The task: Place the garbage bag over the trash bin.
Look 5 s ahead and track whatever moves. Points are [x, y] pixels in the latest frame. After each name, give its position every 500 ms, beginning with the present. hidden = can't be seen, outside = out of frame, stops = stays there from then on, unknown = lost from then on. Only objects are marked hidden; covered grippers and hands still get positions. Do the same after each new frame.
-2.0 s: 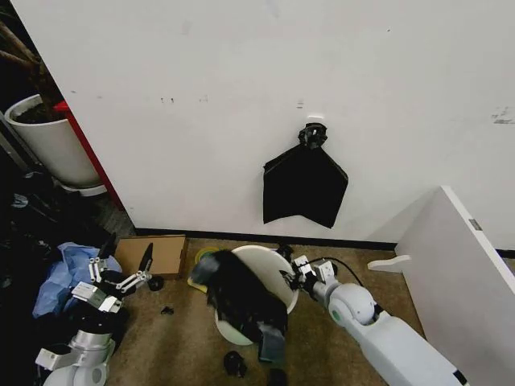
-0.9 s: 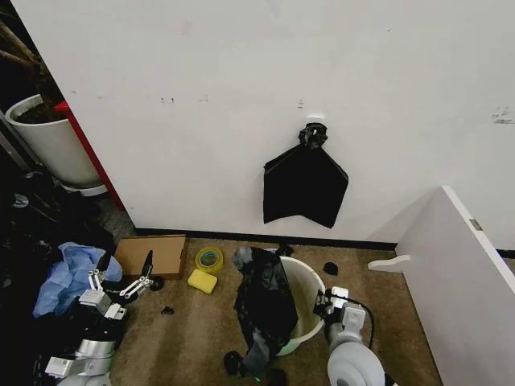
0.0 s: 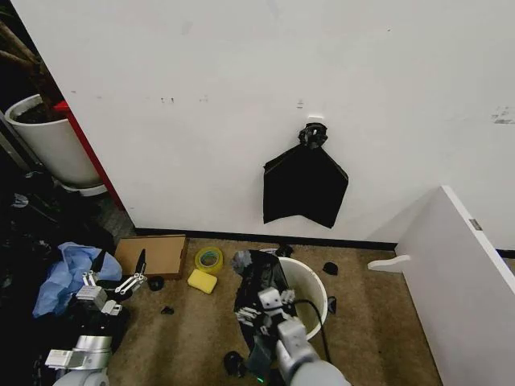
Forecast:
black garbage bag: [262, 307] [262, 307] [262, 307] [260, 307] [257, 306] [254, 303] [255, 301] [255, 302] [254, 300] [256, 298] [265, 291]
robot's left gripper: [121, 257] [122, 262] [124, 265] [185, 273] [225, 292] [238, 296] [219, 296] [214, 299] [226, 300] [223, 300] [214, 288]
robot's right gripper: [256, 291] [251, 300] [261, 296] [252, 300] [251, 299] [246, 295] [258, 284] [257, 287] [253, 291] [272, 277] [274, 276]

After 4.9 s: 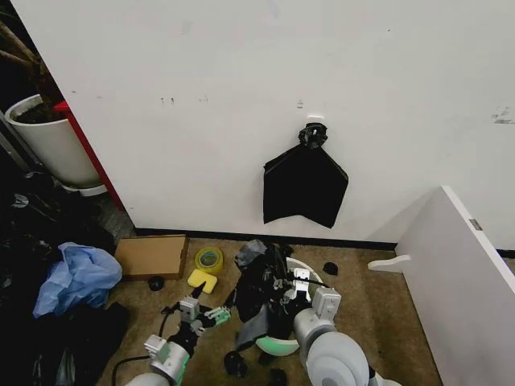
black garbage bag: [265, 291] [264, 290] [265, 290] [265, 289] [252, 284] [236, 276] [242, 260] [241, 254] [233, 253] [245, 270] [248, 273]
white trash bin: [282, 306] [283, 306] [283, 306] [283, 306] [266, 301] [241, 292] [228, 278] [226, 268] [217, 262] [233, 273] [235, 275]
robot's left gripper: [216, 293] [235, 282] [249, 293] [252, 292] [242, 297] [202, 283] [181, 271] [181, 262] [174, 257] [184, 254] [195, 257]
robot's right gripper: [276, 274] [271, 276] [273, 275] [274, 277] [277, 276] [274, 257] [308, 245] [296, 253] [298, 252] [278, 260] [279, 261]

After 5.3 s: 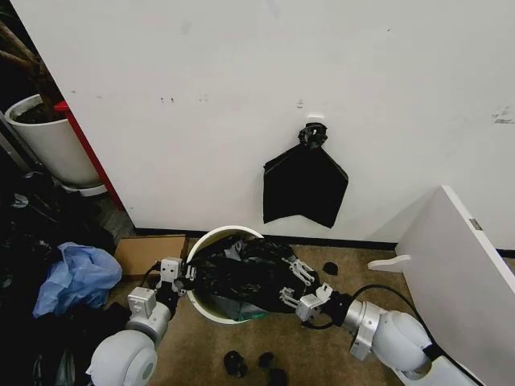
black garbage bag: [250, 275] [251, 276] [252, 276] [253, 276] [252, 276] [255, 281] [267, 289] [271, 287] [264, 273] [255, 255] [246, 238]
white trash bin: [236, 276] [237, 277] [239, 277] [239, 278] [238, 278] [241, 280] [249, 295] [254, 301] [252, 290] [246, 274] [239, 258]
robot's left gripper: [193, 257] [195, 257] [196, 258] [195, 259] [196, 260] [196, 261] [207, 264] [224, 268] [211, 251] [211, 245] [194, 236]
robot's right gripper: [275, 270] [280, 260] [282, 260] [283, 265] [282, 267] [280, 269] [292, 251] [305, 240] [310, 258] [317, 236] [341, 237]

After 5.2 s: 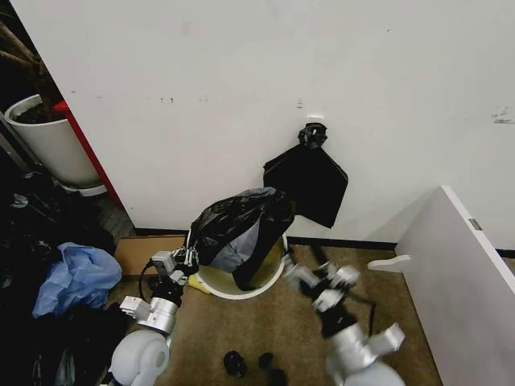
black garbage bag: [242, 231] [244, 231] [246, 232] [247, 231] [242, 225] [232, 222] [240, 236] [248, 250] [233, 254] [226, 260] [227, 262]
white trash bin: [237, 252] [239, 253] [241, 253] [241, 253] [237, 247] [226, 229] [235, 225] [244, 220] [228, 232] [222, 240] [223, 243]
robot's left gripper: [194, 237] [196, 238] [198, 237] [198, 237] [193, 232] [182, 223] [188, 219] [194, 228] [186, 233] [176, 236] [183, 239]
robot's right gripper: [301, 248] [268, 259] [260, 260] [255, 257] [247, 265] [250, 293] [245, 299] [279, 267] [284, 274] [306, 277] [270, 270]

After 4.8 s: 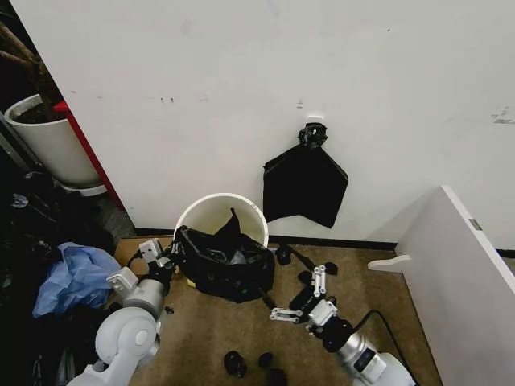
black garbage bag: [225, 261] [229, 262] [231, 263] [233, 266] [244, 266] [257, 267] [257, 265] [249, 256] [245, 266] [254, 289] [253, 291]
white trash bin: [221, 243] [226, 244] [228, 245] [229, 253] [240, 263] [251, 266] [251, 263] [245, 253] [242, 261] [252, 281] [251, 285]
robot's left gripper: [180, 238] [185, 239] [187, 240] [188, 247] [200, 247] [207, 246] [212, 238] [202, 235] [203, 238] [216, 242] [220, 249]
robot's right gripper: [279, 275] [258, 268] [266, 252] [265, 244] [291, 233] [312, 232] [303, 249] [311, 261] [346, 242] [293, 258] [291, 260]

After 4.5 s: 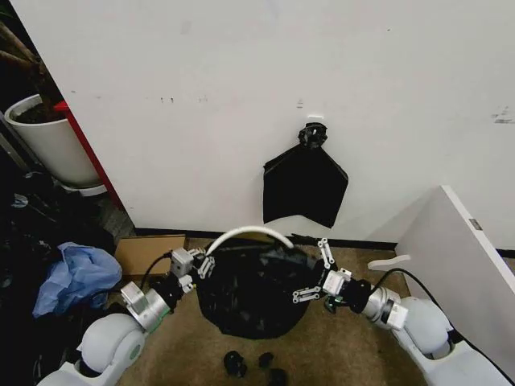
black garbage bag: [254, 289] [253, 291] [252, 294] [252, 303] [258, 318] [247, 268] [243, 250] [242, 245] [243, 242] [249, 241] [254, 240]
white trash bin: [252, 281] [251, 285] [251, 288] [251, 296] [257, 311] [246, 269] [243, 253] [242, 248] [243, 245] [249, 244] [254, 243]
robot's left gripper: [216, 242] [220, 249] [217, 247] [229, 265] [231, 272] [209, 235] [198, 228] [193, 228] [195, 229] [197, 228] [205, 226]
robot's right gripper: [293, 258] [291, 260] [289, 259] [291, 249] [302, 253] [316, 244] [330, 239] [314, 246] [301, 250] [298, 253] [308, 257]

